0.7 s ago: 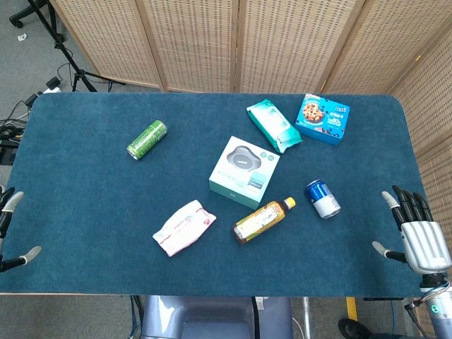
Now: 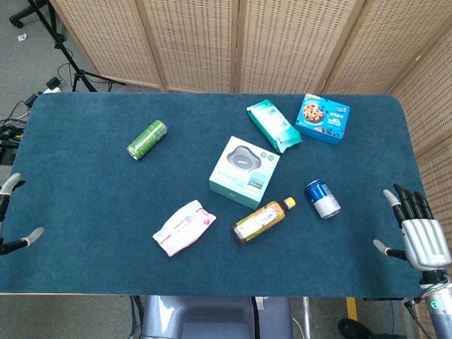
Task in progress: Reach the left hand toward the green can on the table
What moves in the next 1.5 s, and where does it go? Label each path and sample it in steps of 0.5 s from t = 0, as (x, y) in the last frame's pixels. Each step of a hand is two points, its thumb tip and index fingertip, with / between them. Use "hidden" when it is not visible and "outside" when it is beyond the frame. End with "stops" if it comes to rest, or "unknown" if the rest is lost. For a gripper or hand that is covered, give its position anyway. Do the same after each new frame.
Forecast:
left robot hand: (42, 230)/(19, 175) (100, 184)/(95, 138) (126, 165)/(121, 128) (140, 169)/(136, 136)
right robot hand: (374, 242)/(385, 191) (379, 235)/(393, 186) (388, 229)/(405, 181) (390, 228)/(406, 180)

